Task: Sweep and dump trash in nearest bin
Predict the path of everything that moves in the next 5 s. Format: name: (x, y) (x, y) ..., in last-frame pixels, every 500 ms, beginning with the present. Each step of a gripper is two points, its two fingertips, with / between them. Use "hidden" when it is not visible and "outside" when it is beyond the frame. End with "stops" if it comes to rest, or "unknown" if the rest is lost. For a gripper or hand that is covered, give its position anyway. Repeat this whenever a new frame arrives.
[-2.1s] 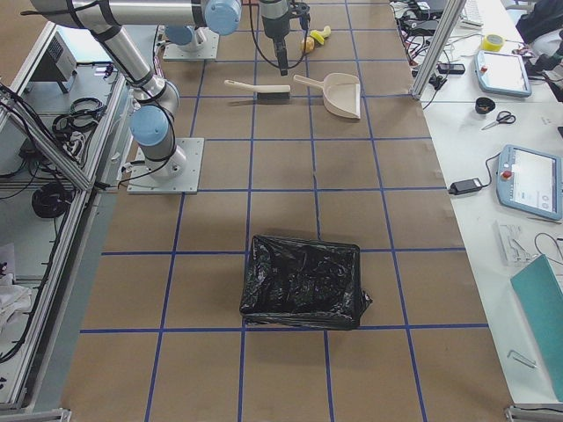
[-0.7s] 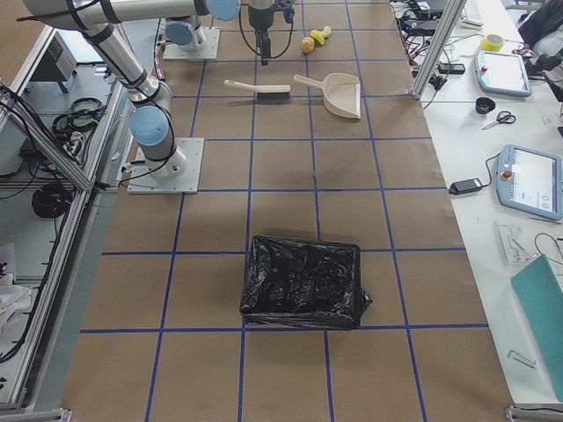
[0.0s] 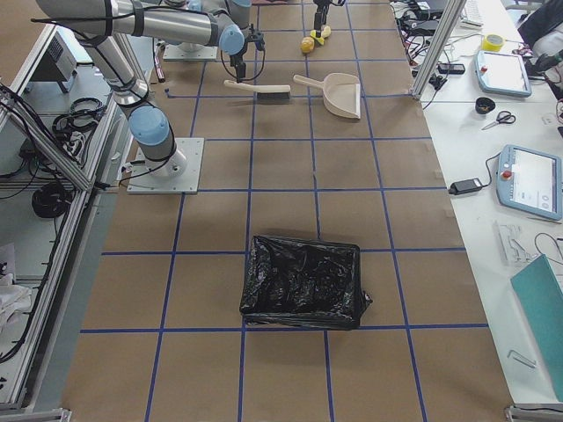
beige hand brush with black bristles: (265, 91) (265, 91) (265, 91) (265, 90) (264, 89) (263, 87) (264, 88) (266, 89) (271, 86) (279, 78) (287, 70)
beige dustpan: (339, 93) (339, 93) (339, 93) (339, 93) (339, 93) (339, 93) (340, 93) (342, 93) (347, 77) (354, 46) (361, 14)
robot's left gripper: (322, 27)/(318, 38) (322, 45)/(317, 57) (320, 64)/(315, 76) (311, 72)/(305, 85) (306, 76)/(301, 87) (305, 79)/(302, 87) (304, 82)/(302, 87) (304, 82)/(302, 86) (314, 69)/(312, 73) (333, 31)/(331, 35) outside
robot's right gripper: (233, 67)/(239, 82) (232, 76)/(236, 90) (231, 80)/(234, 92) (231, 81)/(232, 92) (231, 84)/(231, 91) (231, 85)/(231, 90) (231, 83)/(230, 87) (233, 83)/(232, 87) (234, 82)/(233, 86) (237, 78)/(236, 83) (253, 65)/(252, 69)

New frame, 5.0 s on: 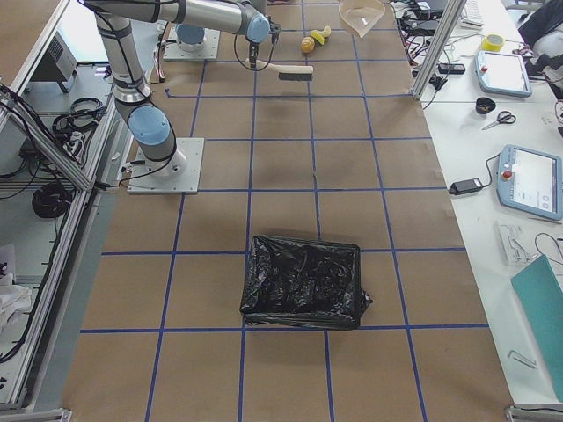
beige hand brush with black bristles: (287, 70) (295, 65) (303, 60) (309, 55) (306, 50) (304, 49) (301, 49) (305, 43) (308, 36) (309, 30) (309, 25)
beige dustpan: (361, 14) (347, 12) (333, 10) (321, 9) (317, 11) stops
round orange-brown food piece: (307, 45) (307, 45) (307, 45) (307, 45) (308, 44) (308, 43) (308, 43) (310, 37) (313, 30) (315, 23) (317, 18)
yellow sponge piece: (317, 37) (317, 37) (317, 37) (317, 37) (317, 37) (317, 37) (317, 37) (319, 34) (321, 28) (320, 22) (320, 17)
curved pale yellow food piece: (325, 32) (325, 32) (325, 32) (325, 32) (325, 32) (325, 32) (325, 32) (328, 31) (329, 27) (330, 22) (330, 18)
robot's right gripper: (253, 65)/(252, 69) (275, 55)/(274, 60) (283, 49)/(282, 53) (282, 37)/(278, 40) (283, 31)/(280, 34) (277, 32)/(273, 35) (276, 35)/(273, 38) (279, 32)/(277, 36) (279, 29)/(277, 33) stops

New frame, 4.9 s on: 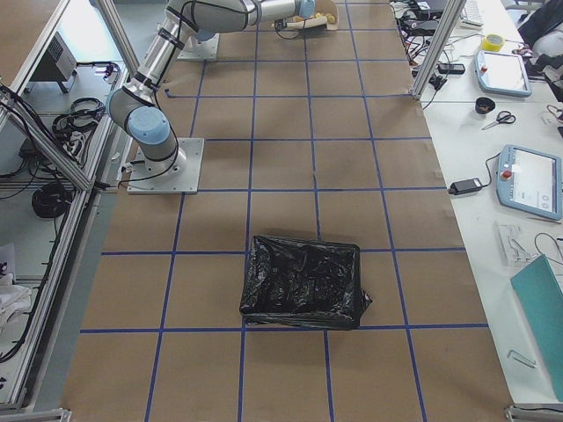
beige hand brush with black bristles: (310, 25) (307, 23) (304, 20) (309, 19) (314, 20) (301, 44) (289, 66) (276, 79) (269, 86) stops
beige dustpan: (316, 12) (316, 12) (316, 12) (316, 12) (315, 12) (313, 6) (311, 2) hidden hidden hidden hidden
round orange-brown food piece: (317, 18) (317, 18) (317, 18) (317, 18) (316, 17) (314, 10) (312, 4) hidden hidden hidden hidden
yellow sponge piece: (320, 17) hidden hidden hidden hidden hidden (299, 3) hidden hidden hidden hidden
curved pale yellow food piece: (330, 18) hidden hidden hidden hidden hidden (295, 4) hidden hidden hidden hidden
robot's right gripper: (278, 29)/(278, 33) (278, 26)/(280, 30) (278, 27)/(281, 31) (280, 26)/(283, 30) (286, 21)/(286, 26) (280, 38)/(280, 42) (253, 61)/(253, 64) (238, 76)/(238, 80) (234, 82)/(234, 86) stops

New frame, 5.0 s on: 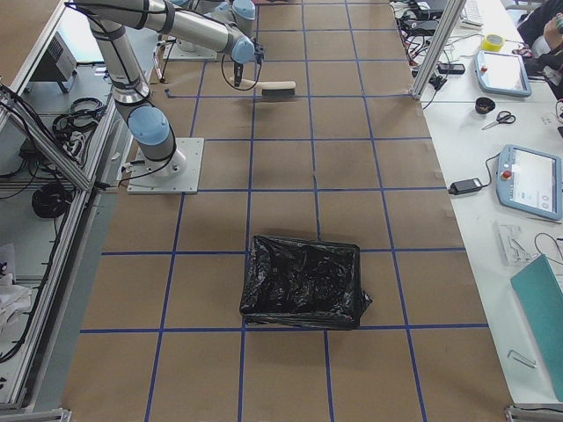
beige dustpan: hidden hidden hidden hidden hidden hidden hidden hidden (358, 33) (355, 46) (349, 64)
robot's left gripper: outside outside outside outside outside outside outside outside (320, 10)/(319, 13) (323, 40)/(322, 44) (319, 57)/(318, 61)
robot's right gripper: (237, 83)/(237, 87) (237, 84)/(237, 89) (238, 83)/(238, 90) (244, 73)/(244, 86) (255, 44)/(255, 59) (262, 32)/(264, 46) (276, 36)/(276, 55) (282, 43)/(283, 62) (289, 52)/(292, 69) stops

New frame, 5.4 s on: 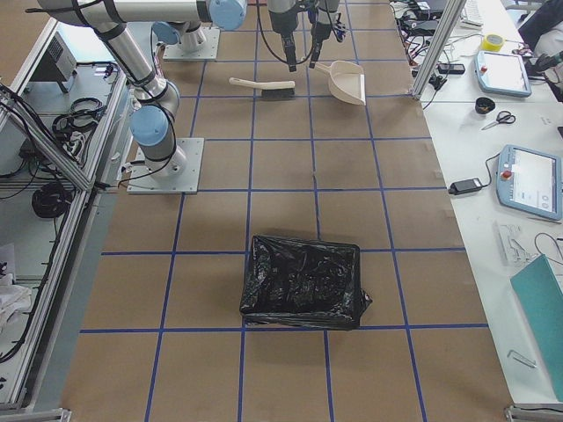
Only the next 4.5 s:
beige dustpan: (345, 80) (344, 83) (342, 86) (341, 88) stops
robot's left gripper: (311, 65)/(311, 69) (311, 68)/(310, 72) (311, 72)/(311, 76) (307, 76)/(307, 80) (306, 68)/(307, 78) (316, 39)/(317, 49) (317, 0)/(320, 9) outside outside outside

